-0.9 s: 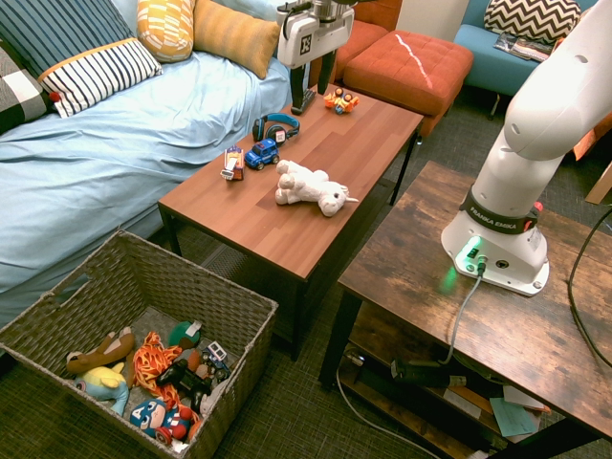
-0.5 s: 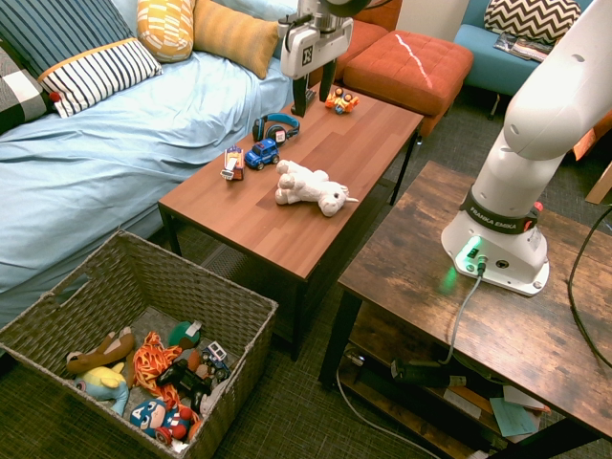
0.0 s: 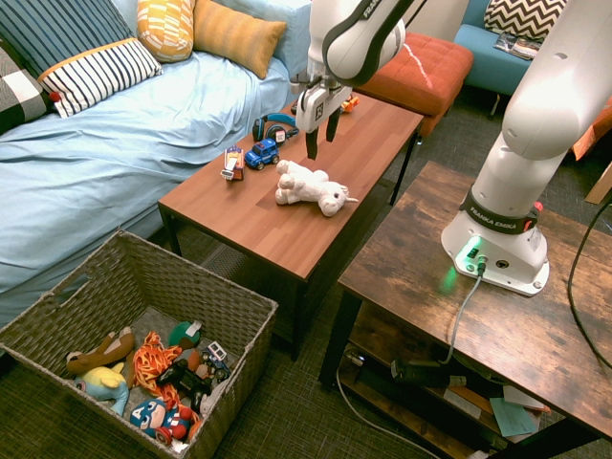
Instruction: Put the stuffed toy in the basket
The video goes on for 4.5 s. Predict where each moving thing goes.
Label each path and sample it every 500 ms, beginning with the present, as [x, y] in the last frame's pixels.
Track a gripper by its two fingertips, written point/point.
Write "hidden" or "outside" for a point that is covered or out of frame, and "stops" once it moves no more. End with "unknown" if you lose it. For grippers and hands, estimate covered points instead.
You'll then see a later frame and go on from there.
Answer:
white stuffed unicorn: [312, 188] [312, 188] [311, 188] [309, 189] [307, 189] [289, 183] [238, 164] [171, 175] [128, 242] [132, 269]
gripper: [327, 142]/[312, 158] [329, 168]/[314, 185] [317, 178]/[301, 193] [314, 184]/[298, 199] [310, 188]/[298, 200] [301, 186]/[294, 192] [254, 150]/[246, 156] [161, 175]/[154, 180] [127, 245]/[118, 251] [133, 271]/[125, 277]

